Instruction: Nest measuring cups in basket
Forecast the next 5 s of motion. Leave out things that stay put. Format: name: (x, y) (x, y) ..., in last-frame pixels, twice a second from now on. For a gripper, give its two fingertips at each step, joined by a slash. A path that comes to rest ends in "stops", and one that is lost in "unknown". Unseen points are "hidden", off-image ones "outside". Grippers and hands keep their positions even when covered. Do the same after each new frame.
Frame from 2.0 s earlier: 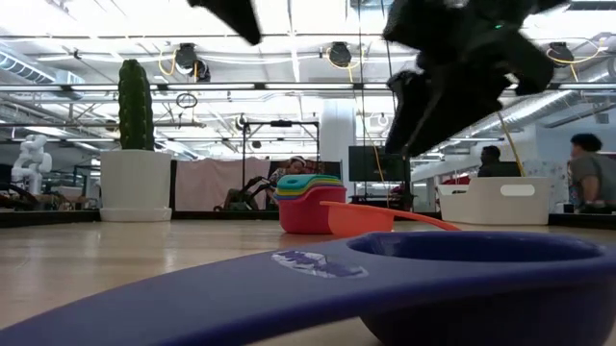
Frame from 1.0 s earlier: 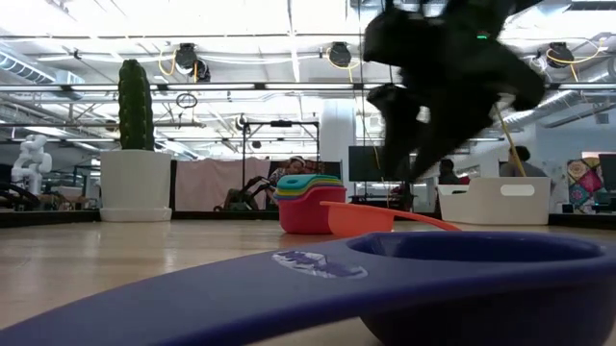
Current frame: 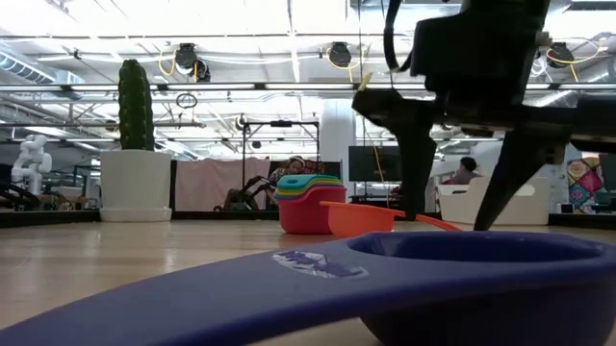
orange measuring cup: (373, 219) (373, 219) (373, 219) (378, 219) (420, 219) (450, 218) (432, 217) (423, 216) stops
robot's right gripper: (469, 239)/(411, 220) (424, 198)/(378, 180) (401, 199)/(361, 183) (406, 246)/(366, 228) (418, 239)/(417, 238) (465, 243)/(465, 243) (419, 217)/(413, 213) (420, 175)/(403, 169) (432, 183)/(425, 176) (475, 220)/(468, 211) (426, 192)/(425, 188)

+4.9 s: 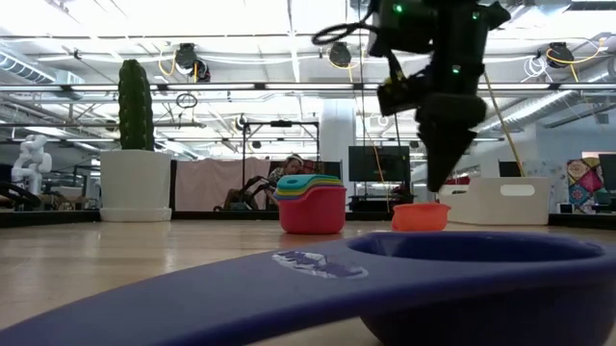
orange measuring cup: (420, 216) (421, 215) (439, 205) (438, 198) (436, 192) (441, 147) (450, 92) (459, 80) (457, 60) (454, 51) (457, 38)
robot's left gripper: outside outside outside outside outside outside (274, 27)/(272, 31) (302, 8)/(294, 35) outside/(346, 19) outside outside
robot's right gripper: (433, 192)/(431, 188) (430, 218)/(429, 213) (451, 233)/(449, 232) (437, 206)/(437, 206) (433, 181)/(433, 181) (438, 175)/(438, 175) (441, 106)/(441, 106) (444, 103)/(444, 103) (436, 85)/(436, 85) (431, 80)/(431, 80) (436, 78)/(436, 78)

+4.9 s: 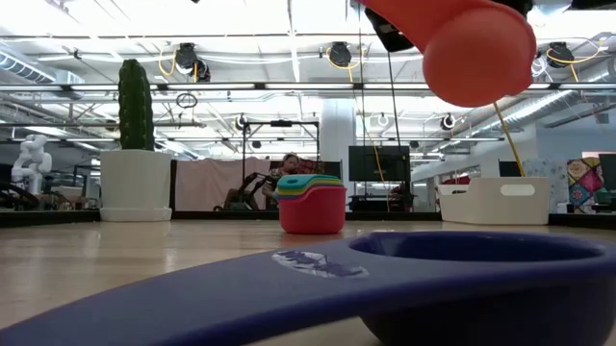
orange measuring cup: (461, 37) (443, 40) (387, 79) (325, 93) (299, 134) (293, 149) (292, 162) (293, 170) (292, 175) (289, 179) (286, 184)
robot's left gripper: outside outside (337, 21)/(337, 22) (292, 49)/(292, 50) (271, 92)/(271, 92) (263, 111)/(263, 112) (261, 132)/(261, 136) (259, 135)/(258, 158) (244, 120)/(238, 150) (242, 28)/(249, 34) (238, 28)/(244, 17)
robot's right gripper: (435, 78)/(435, 78) (421, 89)/(411, 89) (384, 98)/(377, 80) (397, 77)/(392, 63) (422, 21)/(417, 27) (430, 33)/(425, 39) (429, 32)/(424, 39) (429, 32)/(424, 39) (450, 71)/(439, 76) (425, 86)/(405, 95) (495, 107)/(440, 119)

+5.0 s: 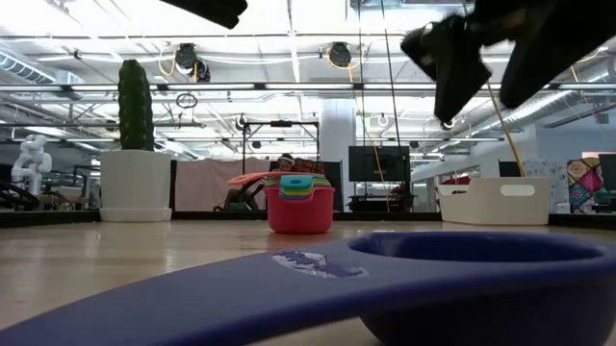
dark blue measuring cup: (375, 293) (375, 293) (375, 293) (375, 293) (375, 293) (383, 294) (421, 296) (440, 269) (390, 219) (339, 169) (294, 129)
robot's left gripper: (238, 28)/(244, 17) outside outside outside outside outside outside outside outside outside outside
robot's right gripper: (495, 107)/(440, 119) (567, 96)/(482, 126) (584, 10)/(477, 81) (602, 161)/(470, 195) (489, 153)/(404, 195) (487, 248)/(406, 258) (456, 297)/(420, 284) (397, 206)/(397, 205) (345, 79)/(345, 79) (320, 99)/(320, 99) (304, 133)/(304, 133)

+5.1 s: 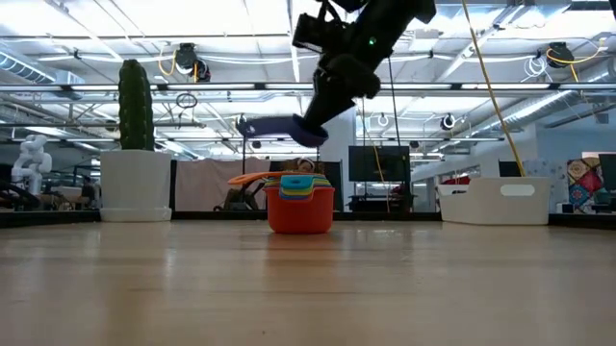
dark blue measuring cup: (289, 130) (290, 148) (292, 164) (292, 175) stops
robot's left gripper: outside outside outside outside (290, 33)/(308, 23) (308, 34)/(330, 22) (304, 59)/(319, 46) (272, 100)/(284, 87) (229, 132)/(235, 131) (245, 142)/(245, 141) (263, 151)/(265, 150)
robot's right gripper: (301, 133)/(301, 133) (302, 151)/(302, 151) (305, 164)/(305, 164) (300, 162)/(301, 158) (338, 102)/(337, 102) (385, 91)/(386, 102) (410, 87)/(409, 100) (396, 68)/(395, 77) (401, 58)/(398, 70) stops

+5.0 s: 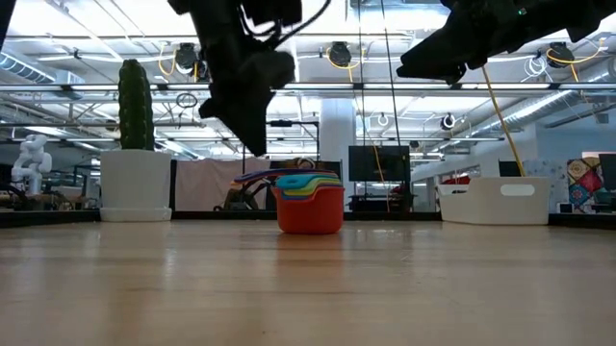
orange measuring cup: (293, 184) (293, 184) (293, 184) (296, 184) (300, 184) (307, 184) stops
dark blue measuring cup: (293, 179) (293, 179) (293, 179) (295, 178) (299, 178) (306, 178) stops
robot's left gripper: (263, 151)/(265, 150) (259, 165)/(259, 165) (242, 183)/(242, 183) (238, 200)/(239, 200) (256, 196)/(256, 196) (262, 193)/(262, 193) (223, 192)/(226, 190) (250, 167)/(255, 164) (263, 137)/(289, 113) (302, 106)/(345, 49) outside
robot's right gripper: (401, 58)/(398, 69) (405, 69)/(401, 79) (403, 65)/(400, 75) (403, 64)/(399, 75) (403, 64)/(399, 75) (403, 64)/(399, 75) (403, 64)/(399, 75) (406, 71)/(402, 81) (408, 72)/(402, 81) (429, 65)/(415, 74) (433, 59)/(411, 59)

